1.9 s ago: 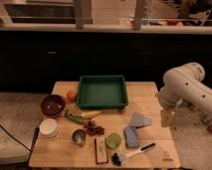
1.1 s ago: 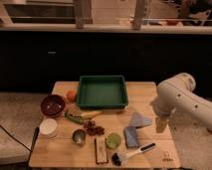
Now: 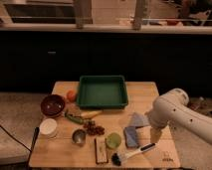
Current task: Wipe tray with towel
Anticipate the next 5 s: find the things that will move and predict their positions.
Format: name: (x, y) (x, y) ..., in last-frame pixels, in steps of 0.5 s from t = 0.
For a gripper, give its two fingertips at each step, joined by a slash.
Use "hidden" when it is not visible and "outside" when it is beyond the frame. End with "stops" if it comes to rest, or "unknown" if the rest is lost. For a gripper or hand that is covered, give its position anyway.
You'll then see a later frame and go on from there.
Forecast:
gray towel: (140, 121) (140, 121) (140, 121) (140, 121) (140, 121) (140, 121) (140, 121) (139, 120) (138, 119) (137, 118) (136, 116)
robot's right gripper: (152, 139)/(146, 115) (150, 141)/(144, 117) (148, 142)/(142, 119) (146, 142)/(142, 120) (146, 138)/(139, 117) (146, 132)/(139, 112) (145, 129)/(137, 109) (142, 129)/(135, 109) (143, 132)/(136, 112) stops

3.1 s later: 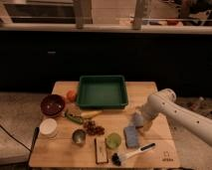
gray towel: (140, 121) (139, 120) (138, 119) (137, 117) (136, 116) (135, 115) (134, 114) (134, 112) (133, 111) (132, 110) (131, 109)
robot's right gripper: (144, 129)/(137, 109) (142, 129)/(135, 110) (143, 132)/(136, 112) (143, 131)/(137, 114) (144, 131)/(137, 113) (143, 130)/(137, 113) (143, 129)/(138, 116) (142, 124)/(141, 121) (141, 120)/(140, 117) (139, 114)/(138, 111) (136, 109)/(135, 106)

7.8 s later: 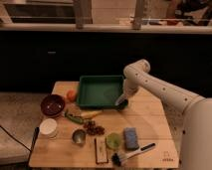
gray towel: (122, 98) (121, 99) (119, 99) (116, 97) (112, 97) (109, 97) (109, 98) (109, 96) (105, 98) stops
robot's right gripper: (127, 98)/(126, 96) (125, 97)/(124, 95) (123, 97)/(122, 95) (121, 96)/(119, 94) (115, 95)/(113, 93) (112, 96)/(111, 95) (112, 98)/(111, 97) (114, 96)/(113, 94) (106, 98)/(104, 96) (109, 102)/(108, 100) (115, 98)/(114, 96)

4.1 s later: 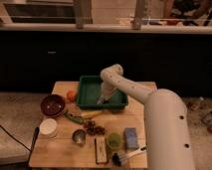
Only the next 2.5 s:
gray towel: (103, 99) (105, 98) (106, 98) (106, 98) (106, 98) (113, 98)
robot's right gripper: (106, 99)/(104, 98) (112, 102)/(110, 100) (115, 97)/(114, 95) (110, 95)/(108, 94) (107, 101)/(105, 99) (116, 100)/(115, 99)

